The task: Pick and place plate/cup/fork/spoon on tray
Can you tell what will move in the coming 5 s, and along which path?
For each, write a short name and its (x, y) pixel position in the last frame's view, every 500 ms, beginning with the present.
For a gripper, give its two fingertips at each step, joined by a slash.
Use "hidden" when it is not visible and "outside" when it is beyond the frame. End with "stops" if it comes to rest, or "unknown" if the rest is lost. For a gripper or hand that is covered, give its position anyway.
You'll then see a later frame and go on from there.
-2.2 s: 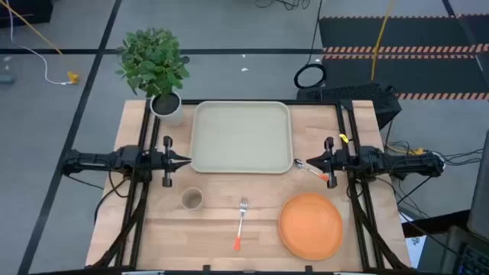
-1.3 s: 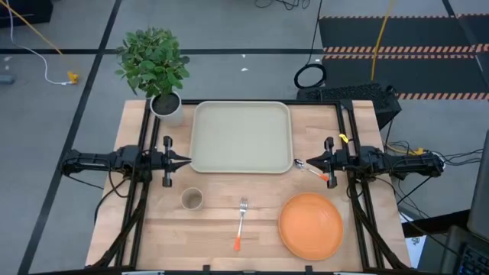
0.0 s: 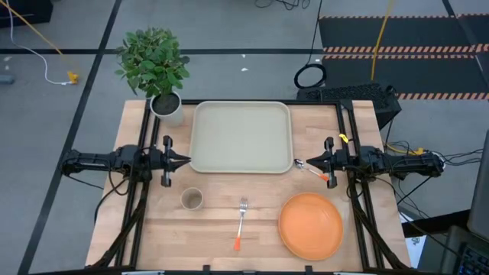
beige cup: (193, 199) (193, 199) (193, 199) (193, 199) (193, 199) (193, 199) (193, 199) (196, 198) (205, 198) (211, 198) hidden
robot's left gripper: (191, 159)/(191, 161) (184, 155)/(184, 157) (181, 155)/(180, 157) (191, 173)/(191, 173) (196, 203)/(195, 204) (194, 208)/(190, 218) (191, 202)/(188, 212) (190, 206)/(190, 207) (196, 211)/(195, 212) (208, 194)/(208, 194) (216, 156)/(216, 156)
robot's right gripper: (306, 162)/(306, 162) (306, 162)/(306, 162) (306, 162)/(306, 162) (306, 162)/(306, 162) (313, 155)/(313, 155) (315, 155)/(315, 155) (304, 166)/(304, 166) (290, 180)/(290, 180) (285, 184)/(285, 184) (282, 187)/(282, 187) (283, 189)/(283, 189)

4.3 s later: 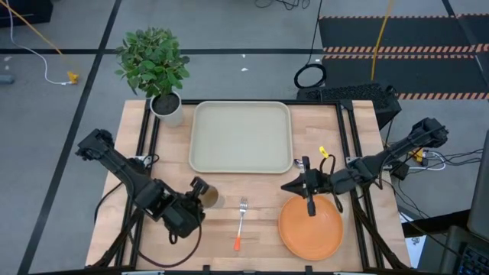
beige cup: (211, 198) hidden hidden hidden hidden hidden hidden hidden hidden (208, 105) (208, 105)
robot's left gripper: (203, 205)/(203, 205) (214, 171)/(214, 171) (213, 136)/(213, 136) (211, 117)/(211, 118) (209, 119)/(209, 119) (207, 115)/(207, 115) (207, 114)/(207, 115) (206, 109)/(206, 111) (207, 106)/(207, 111) (212, 100)/(214, 109) (213, 169)/(211, 179)
robot's right gripper: (282, 187)/(282, 187) (283, 189)/(283, 189) (283, 189)/(283, 189) (283, 189)/(283, 189) (283, 189)/(283, 189) (281, 190)/(281, 190) (281, 190)/(281, 190) (281, 190)/(281, 190) (281, 190)/(281, 190) (284, 198)/(284, 198) (301, 234)/(301, 232)

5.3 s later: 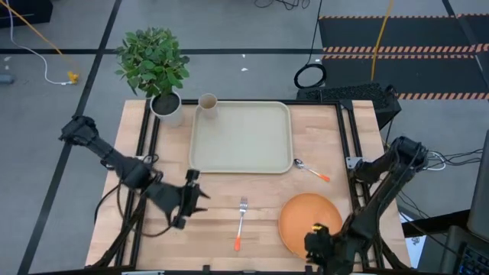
orange plate: (310, 226) (310, 226) (309, 226) (302, 223) (295, 221) (281, 208) (256, 177) (234, 148) (234, 132) stops
robot's left gripper: (210, 199)/(207, 210) (196, 213)/(193, 224) (199, 209)/(196, 219) (199, 207)/(197, 218) (200, 206)/(197, 217) (200, 206)/(197, 217) (199, 207)/(196, 218) (198, 206)/(195, 217) (198, 205)/(196, 216) stops
robot's right gripper: (307, 263)/(307, 259) (310, 272)/(310, 265) (310, 263)/(310, 257) (308, 257)/(307, 254) (302, 256)/(302, 256) (287, 236)/(287, 236) (264, 206)/(264, 206) (240, 177)/(240, 177) (236, 158)/(236, 158) stops

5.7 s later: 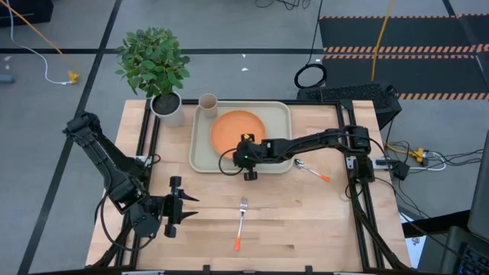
orange-handled fork: (241, 224) (241, 224) (241, 224) (241, 224) (241, 224) (242, 222) (248, 210) (255, 199) hidden hidden hidden
robot's left gripper: (199, 201)/(198, 212) (202, 198)/(202, 208) (218, 201)/(217, 211) (233, 221)/(228, 229) (244, 222)/(237, 226) (244, 216)/(236, 220) (242, 212)/(241, 212) (249, 200)/(249, 201) (257, 196)/(257, 197) (261, 196)/(261, 196) (262, 195)/(261, 196)
robot's right gripper: (237, 159)/(237, 157) (242, 167)/(243, 162) (253, 195)/(254, 190) (261, 211)/(262, 206) (267, 221)/(267, 217) (272, 225)/(272, 220) (274, 227)/(273, 222) (265, 207)/(266, 202) (266, 204)/(267, 196) (264, 199)/(265, 194) (265, 197)/(265, 196)

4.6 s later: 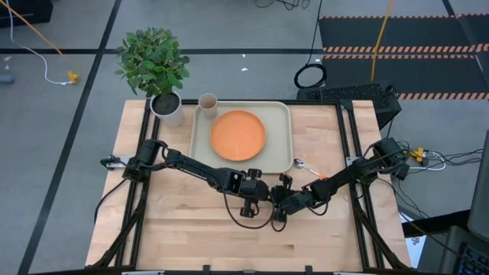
orange-handled fork: hidden hidden (269, 190) (264, 162) (273, 148) (283, 142) (281, 144) (278, 144) (276, 144) stops
robot's left gripper: (261, 196)/(261, 196) (261, 195)/(261, 197) (248, 187)/(248, 195) (226, 186)/(227, 191) (208, 181)/(209, 186) (212, 184)/(213, 190) (219, 184)/(220, 189) (221, 182)/(221, 187) (221, 182)/(222, 187) (222, 183)/(223, 188) (228, 181)/(229, 187)
robot's right gripper: (264, 198)/(265, 195) (265, 197)/(265, 196) (264, 188)/(264, 188) (262, 162)/(262, 162) (273, 145)/(273, 145) (280, 143)/(280, 143) (278, 143)/(278, 143) (276, 144)/(276, 144) (272, 144)/(275, 143) (268, 152)/(269, 149) (278, 159)/(279, 158)

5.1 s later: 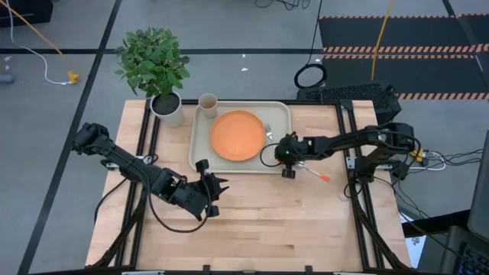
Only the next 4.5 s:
robot's right gripper: (278, 158)/(278, 158) (276, 157)/(276, 157) (273, 157)/(273, 157) (272, 154)/(272, 154) (273, 160)/(273, 160) (272, 159)/(272, 159) stops

